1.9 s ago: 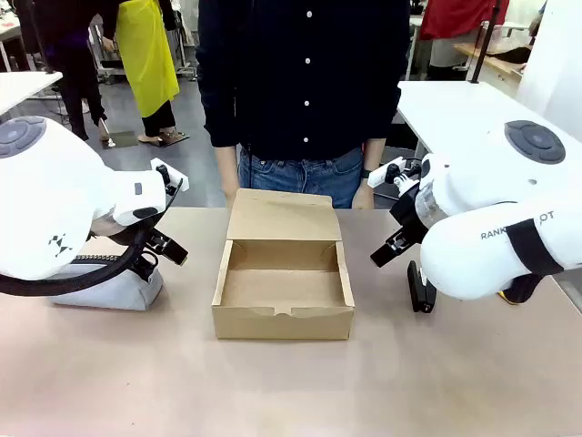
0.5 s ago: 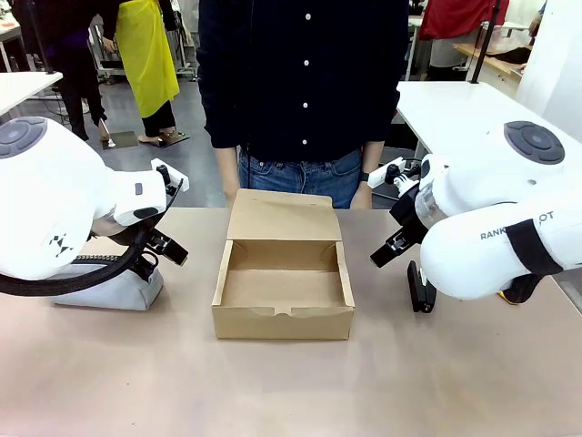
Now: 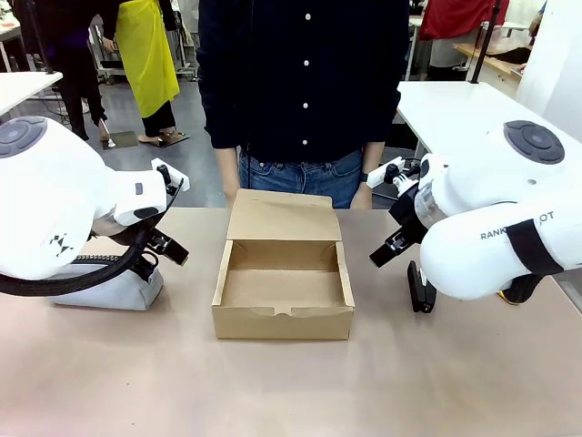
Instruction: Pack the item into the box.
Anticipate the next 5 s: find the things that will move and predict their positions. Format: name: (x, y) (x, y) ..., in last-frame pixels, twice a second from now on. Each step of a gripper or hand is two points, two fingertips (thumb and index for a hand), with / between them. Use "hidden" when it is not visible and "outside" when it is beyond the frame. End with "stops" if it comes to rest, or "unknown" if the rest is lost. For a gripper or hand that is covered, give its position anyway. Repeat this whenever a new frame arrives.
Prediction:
hand on the right: (351, 211)/(356, 223) (351, 212)/(356, 224) (351, 212)/(356, 224) (350, 211)/(356, 223) (338, 202)/(343, 209) (361, 191)/(363, 205) (383, 210)/(405, 231) (388, 214)/(414, 235) stops
robot's left gripper: (184, 261)/(153, 241) (161, 233)/(126, 222) (20, 150)/(12, 177) outside outside outside stops
robot's right gripper: (403, 238)/(373, 260) (420, 208)/(387, 225) (546, 176)/(519, 163) outside outside outside outside outside outside (529, 228)/(496, 205) (496, 237)/(445, 234)

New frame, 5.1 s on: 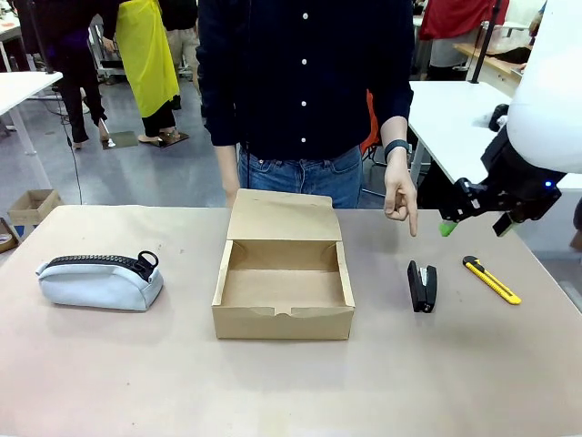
black stapler: (422, 287) (422, 287) (422, 287) (422, 287) (422, 287) (422, 287) (422, 287) (425, 288) (426, 288) (426, 287) (466, 265)
hand on the right: (388, 214)/(414, 236) (387, 213)/(412, 235) (386, 214)/(411, 236) (385, 215)/(410, 237) (385, 216)/(409, 238) (385, 216)/(409, 239) (386, 216)/(409, 239) (385, 216)/(408, 239) (384, 216)/(408, 240) (378, 206)/(399, 231) (344, 205)/(354, 218)
robot's right gripper: (495, 234)/(444, 231) (493, 231)/(442, 229) (491, 235)/(439, 232) (470, 263)/(420, 252) (460, 276)/(415, 264) (449, 288)/(407, 275) (444, 288)/(406, 277) (439, 289)/(413, 282) (435, 287)/(416, 283) (434, 288)/(416, 283) (476, 259)/(452, 256)

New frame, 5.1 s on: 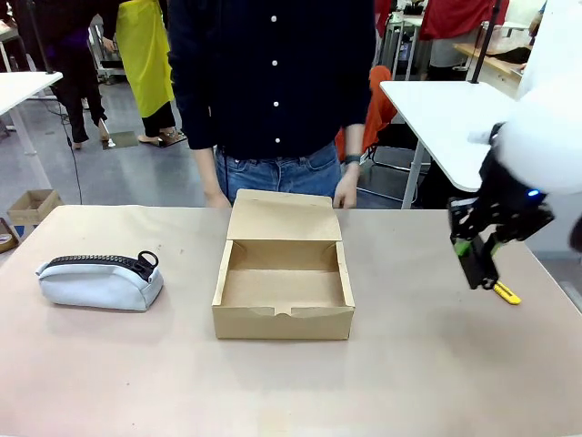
black stapler: (476, 259) (467, 258) (459, 256) (450, 254) (385, 244) (296, 255) (275, 266) (274, 271) (262, 279) (255, 283) (254, 281)
hand on the left: (230, 208)/(223, 220) (224, 208)/(217, 221) (218, 208)/(211, 222) (212, 208)/(205, 222) (229, 208)/(223, 221) (236, 208)/(228, 221) (238, 206)/(231, 219) stops
hand on the right: (336, 205)/(344, 216) (334, 208)/(342, 219) (332, 210)/(339, 221) (330, 213)/(337, 224) (339, 212)/(346, 223) (345, 211)/(351, 222) stops
robot's right gripper: (487, 252)/(463, 250) (491, 232)/(473, 238) (434, 244)/(434, 260) (440, 242)/(440, 258) (381, 231)/(382, 251) (276, 247)/(276, 264) (267, 262)/(268, 278) (267, 255)/(269, 281) (268, 252)/(271, 283) (270, 247)/(272, 281) (341, 216)/(332, 245)

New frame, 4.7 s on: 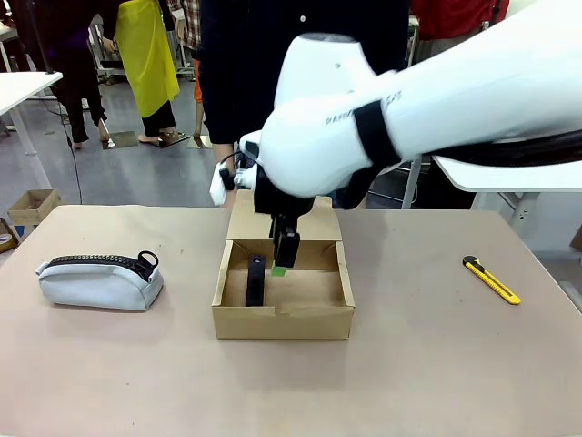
hand on the left: (237, 206)/(232, 218) (238, 207)/(233, 219) (240, 207)/(235, 219) (242, 207)/(236, 220) (241, 207)/(235, 220) (249, 215)/(240, 231) (264, 228)/(249, 250) (275, 238)/(255, 264) (275, 236)/(254, 262) (276, 231)/(255, 255) (272, 212)/(258, 232)
hand on the right: (346, 209)/(352, 221) (346, 210)/(352, 223) (349, 210)/(355, 223) (350, 210)/(356, 222) (347, 209)/(354, 221) (333, 214)/(345, 230) (313, 222)/(332, 246) (296, 229)/(321, 258) (295, 227)/(319, 256) (294, 223)/(315, 252) (300, 211)/(314, 235)
robot's left gripper: outside outside outside outside outside outside outside outside outside outside (149, 218)/(148, 254)
robot's right gripper: (277, 237)/(277, 271) (412, 229)/(402, 248) (527, 191)/(532, 161) (528, 193)/(534, 154) (536, 189)/(541, 150) (535, 189)/(541, 150) (535, 189)/(541, 150) (536, 189)/(541, 150) (536, 188)/(542, 149) (507, 199)/(506, 164) (420, 221)/(405, 198)

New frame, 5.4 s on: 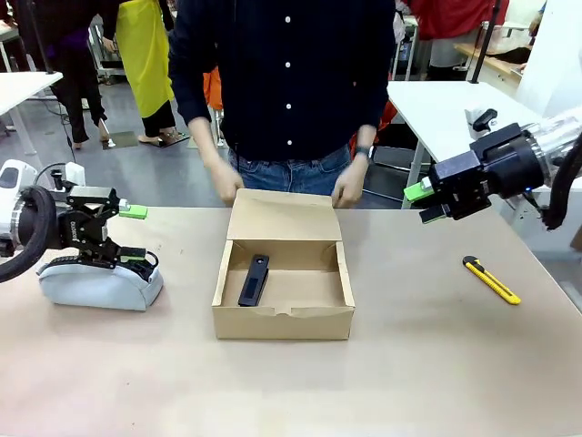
cardboard box with hinged lid: (283, 268) (283, 268) (283, 268) (283, 268) (283, 268) (283, 264) (283, 254) (283, 245) (283, 246) (284, 253) (284, 264)
hand on the left: (242, 189)/(235, 204) (227, 205)/(221, 219) (219, 214)/(212, 227) (221, 215)/(214, 228) (224, 214)/(217, 226) (229, 212)/(223, 225) (237, 210)/(232, 223) (239, 210)/(233, 222) (239, 208)/(233, 221) (241, 208)/(235, 221) (244, 208)/(238, 221)
hand on the right: (334, 199)/(337, 208) (333, 209)/(340, 221) (332, 214)/(338, 226) (334, 215)/(340, 227) (335, 214)/(341, 226) (340, 213)/(346, 225) (350, 210)/(356, 222) stops
robot's left gripper: (148, 217)/(147, 253) (177, 195)/(174, 229) (218, 202)/(210, 231) (221, 203)/(214, 232) (232, 202)/(225, 230) (252, 205)/(248, 229) (252, 195)/(253, 216) (246, 196)/(248, 215) (246, 197)/(249, 215) (242, 199)/(252, 201) (235, 216)/(247, 205)
robot's right gripper: (419, 220)/(405, 197) (393, 231)/(376, 209) (364, 230)/(350, 208) (356, 234)/(342, 211) (339, 239)/(328, 214) (329, 232)/(320, 208) (330, 219)/(322, 201) (334, 218)/(327, 203) (334, 221)/(327, 206) (326, 204)/(321, 200) (330, 200)/(325, 209)

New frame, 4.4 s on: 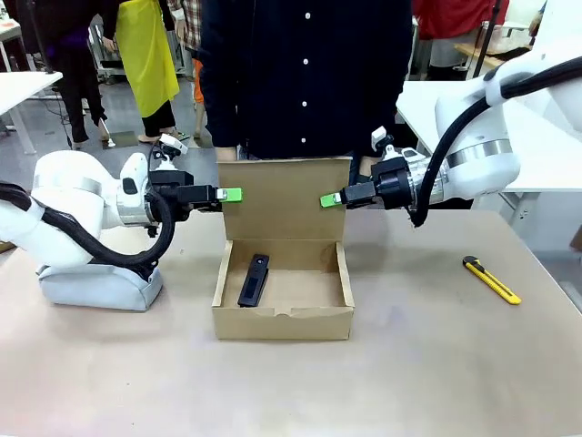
cardboard box with hinged lid: (284, 250) (284, 262) (284, 273) (284, 284) (284, 290) stops
hand on the left: (240, 208)/(235, 221) (244, 208)/(238, 221) (247, 208)/(241, 221) stops
robot's left gripper: (244, 197)/(252, 203) (235, 213)/(248, 203) (235, 226)/(246, 208) (214, 256)/(229, 231) (188, 236)/(197, 212) (233, 253)/(239, 224) (252, 277)/(257, 247) (252, 282)/(256, 253) (239, 261)/(243, 230) (170, 225)/(177, 210) (94, 221)/(101, 222)
robot's right gripper: (327, 210)/(321, 202) (330, 198)/(325, 204) (328, 211)/(326, 230) (356, 214)/(354, 236) (392, 220)/(390, 241) (349, 231)/(348, 253) (320, 245)/(323, 269) (322, 249)/(327, 275) (346, 229)/(347, 253) (400, 221)/(397, 226) (454, 223)/(455, 218)

